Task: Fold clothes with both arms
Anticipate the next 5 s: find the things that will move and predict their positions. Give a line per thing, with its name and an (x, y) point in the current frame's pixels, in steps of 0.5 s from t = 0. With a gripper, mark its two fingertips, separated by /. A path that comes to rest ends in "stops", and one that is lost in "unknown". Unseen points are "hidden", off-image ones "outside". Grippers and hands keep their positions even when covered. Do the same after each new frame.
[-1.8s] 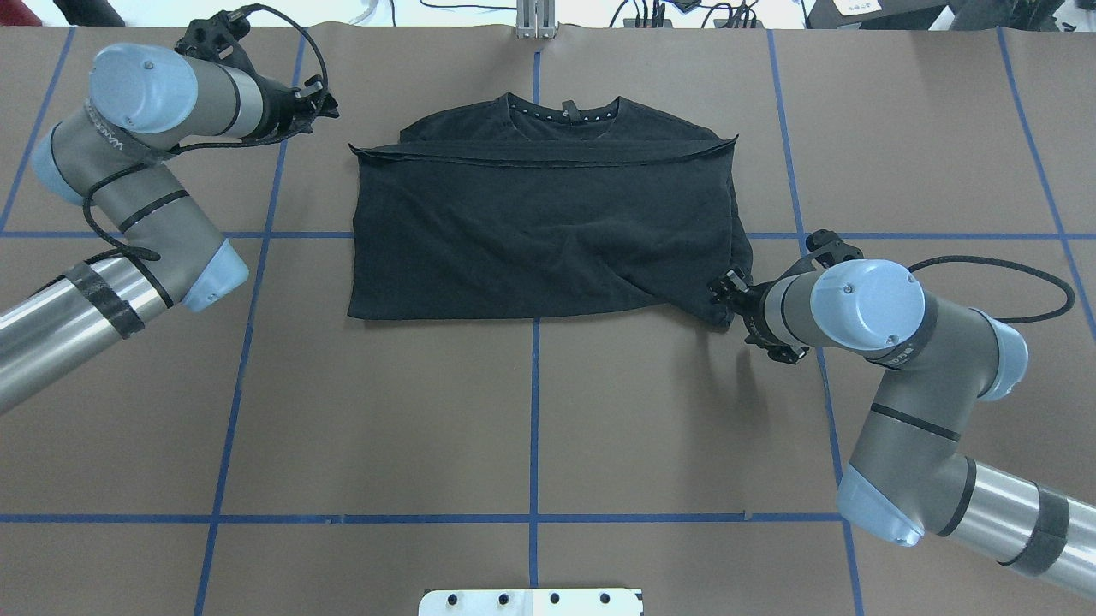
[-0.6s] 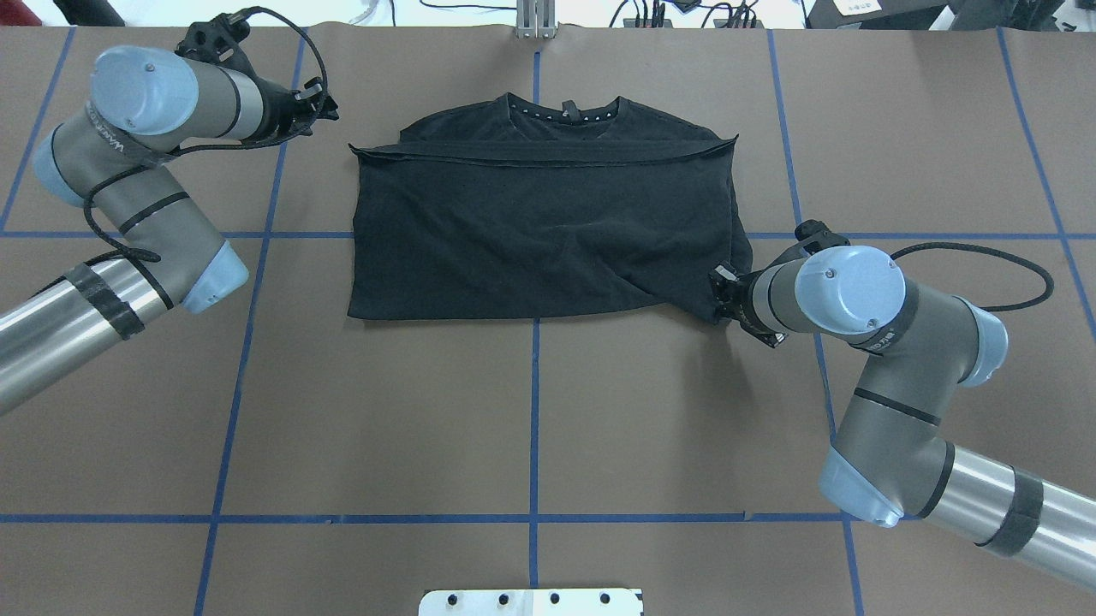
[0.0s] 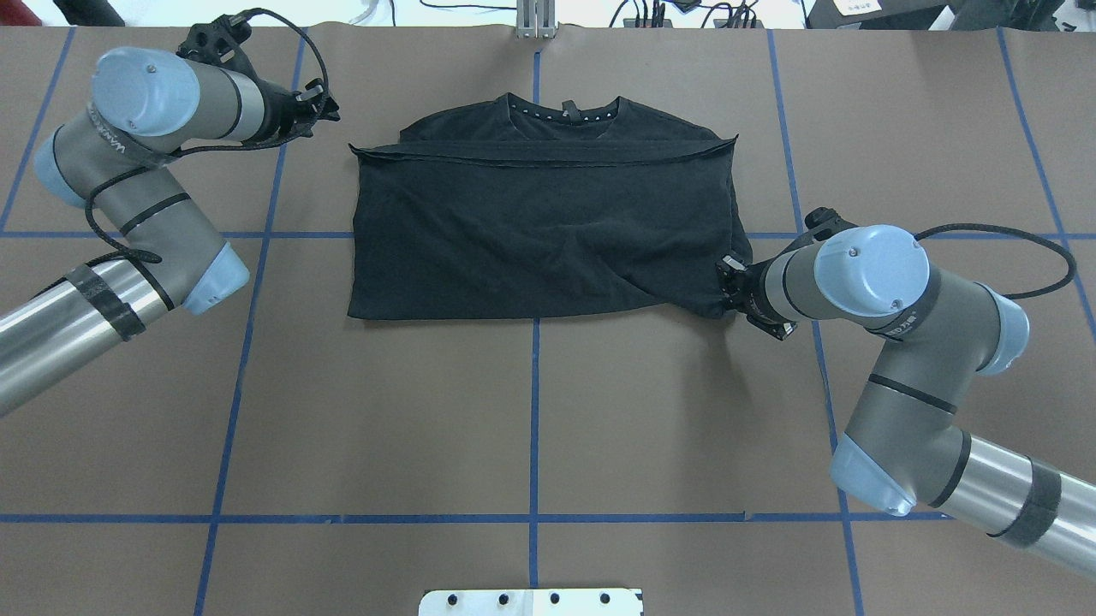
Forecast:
black t-shirt: (546, 212) (575, 244) (618, 316) (660, 396) (662, 405) (663, 407) (663, 407) (663, 407) (663, 407) (623, 379) (572, 325)
robot's left gripper: (311, 131)/(336, 116) (313, 131)/(338, 116) (319, 130)/(344, 114) (332, 134)/(357, 117) (351, 176)/(379, 159) (390, 284)/(421, 262) (404, 348)/(435, 327) (408, 360)/(436, 343) (417, 354)/(422, 351) (409, 276)/(410, 276) (414, 145)/(415, 144)
robot's right gripper: (730, 304)/(730, 304) (774, 334)/(774, 334) (782, 475)/(782, 476) outside outside (728, 465)/(787, 520) (704, 318)/(752, 374) (691, 297)/(739, 353) (689, 296)/(738, 352) (692, 291)/(740, 348) (700, 276)/(747, 334)

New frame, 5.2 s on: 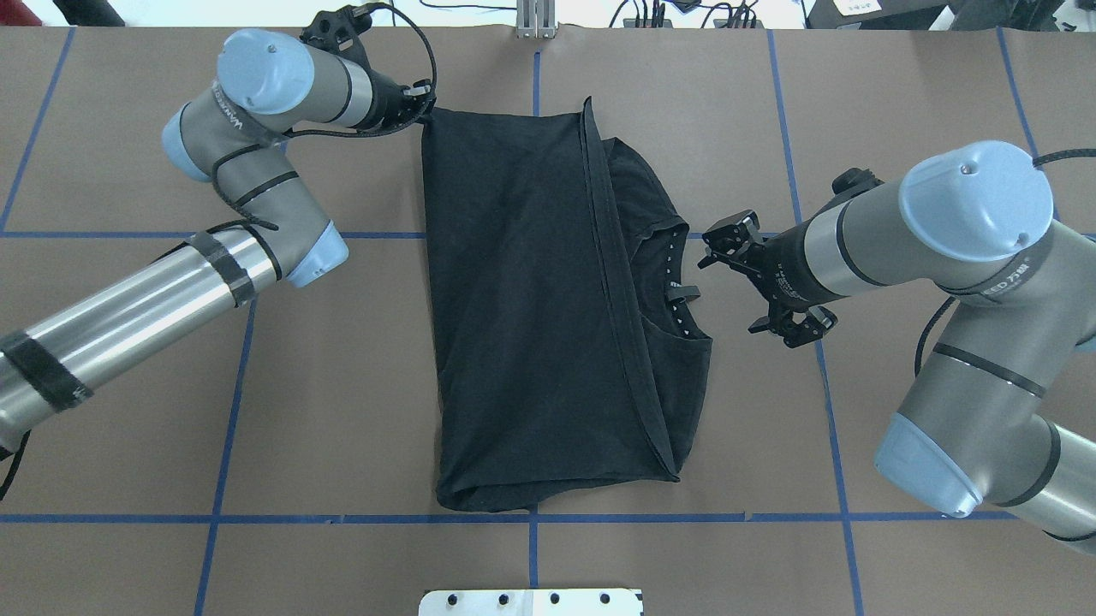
black t-shirt: (557, 306) (543, 284) (543, 284) (543, 284) (543, 284) (543, 284) (543, 284) (543, 284) (544, 284) (555, 303) (560, 313)
robot's left gripper: (425, 119)/(426, 119) (441, 84)/(443, 83) (396, 98)/(434, 85) (355, 129)/(393, 117) (305, 161)/(345, 147) (292, 169)/(334, 155) stops
robot's right gripper: (705, 266)/(751, 324) (689, 242)/(735, 301) (634, 293)/(685, 342) (610, 409)/(670, 407) (616, 436)/(646, 415) (625, 438)/(637, 429) (621, 438)/(632, 429) (623, 442)/(637, 429) (646, 429)/(646, 429) (684, 459)/(684, 459) (681, 453)/(684, 452)

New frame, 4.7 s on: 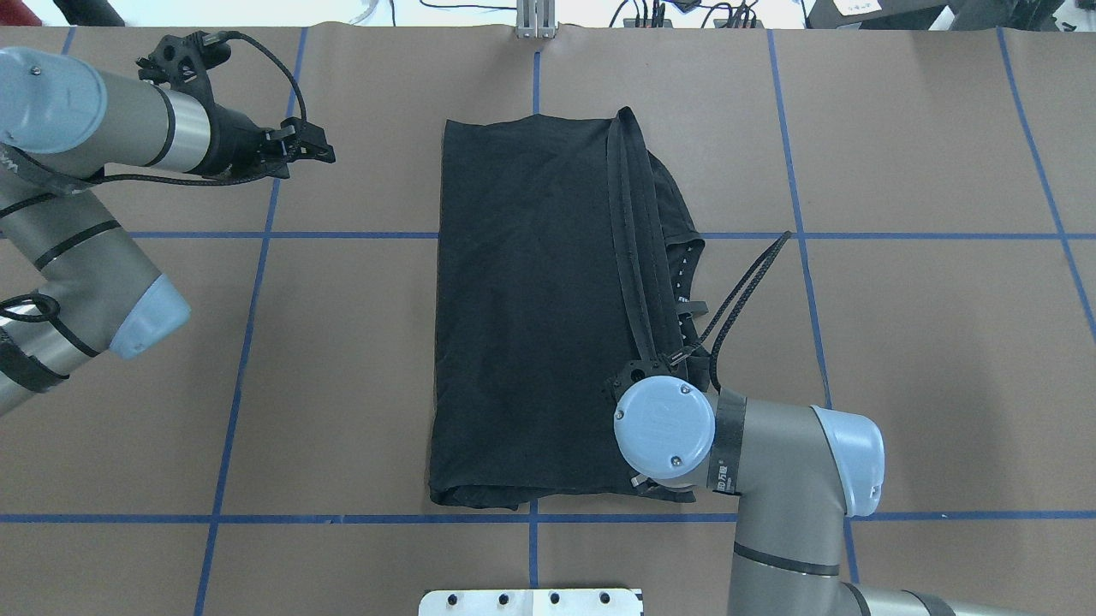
robot's right gripper: (686, 469)/(686, 469) (669, 445)/(686, 440) (634, 430)/(686, 441) (644, 426)/(685, 458) (644, 429)/(685, 461) (646, 428)/(689, 463) (649, 433)/(692, 467) (653, 437)/(695, 470) (663, 446)/(684, 462) (668, 452)/(671, 455) (663, 446)/(666, 449)

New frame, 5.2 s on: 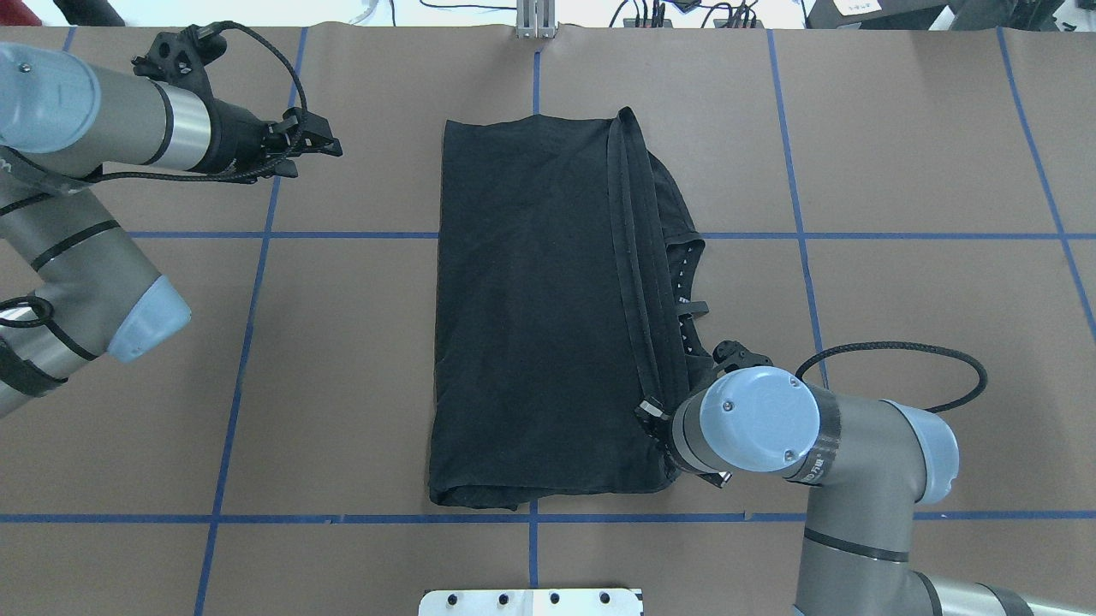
black t-shirt: (560, 313) (562, 317) (563, 320) (563, 320) (563, 320) (563, 320) (563, 320) (564, 320) (569, 333) (576, 336) (578, 293)
robot's left gripper: (298, 170)/(339, 151) (343, 233)/(377, 197) (389, 366)/(418, 330) (397, 455)/(431, 423) (405, 489)/(441, 458) (418, 495)/(448, 470) (427, 498)/(447, 480) (445, 500)/(445, 500) (447, 500)/(448, 499) (440, 503)/(440, 502) (443, 343)/(444, 342)
robot's right gripper: (664, 445)/(667, 449) (669, 455)/(672, 459) (673, 457)/(676, 460) (672, 454)/(676, 457) (672, 454)/(676, 457) (672, 454)/(676, 457) (674, 454)/(678, 457) (674, 455)/(678, 458) (680, 457)/(683, 460) (695, 463)/(698, 467) (696, 336)/(698, 340)

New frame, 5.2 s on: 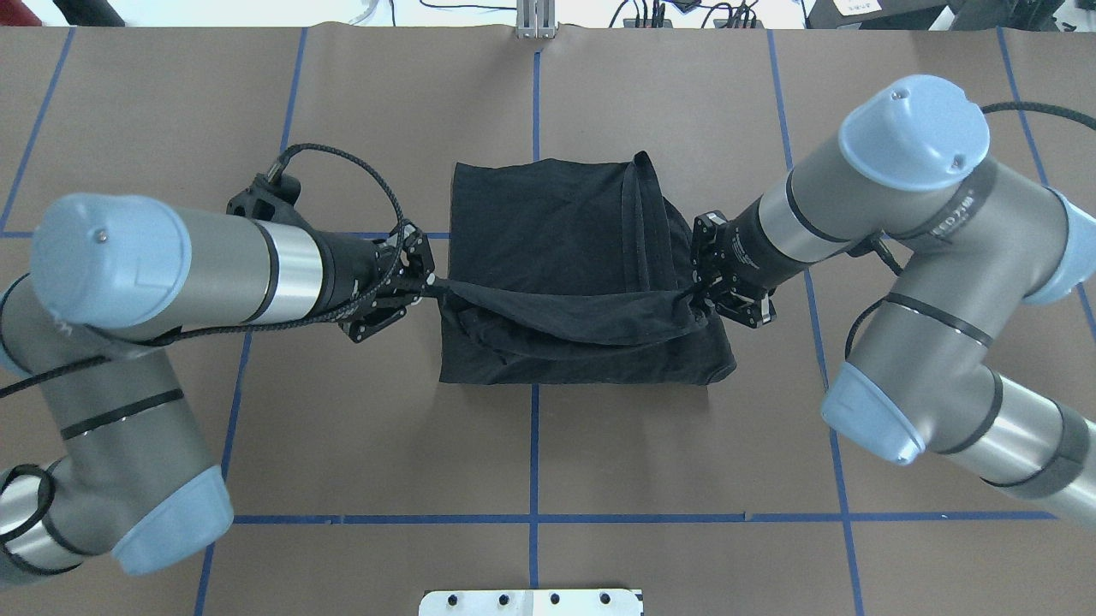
black t-shirt: (579, 279) (571, 265) (569, 252) stops
robot's left gripper: (440, 289)/(441, 288) (432, 190)/(433, 189) (435, 139)/(435, 138) (398, 82)/(424, 47) (371, 87)/(409, 38) (264, 124)/(316, 107) (40, 109)/(99, 133) outside outside outside outside
robot's right gripper: (692, 298)/(694, 303) (672, 226)/(674, 230) (659, 181)/(661, 185) (651, 86)/(677, 122) (651, 68)/(690, 116) (753, 85)/(808, 119) (987, 118)/(1052, 124) outside outside outside outside

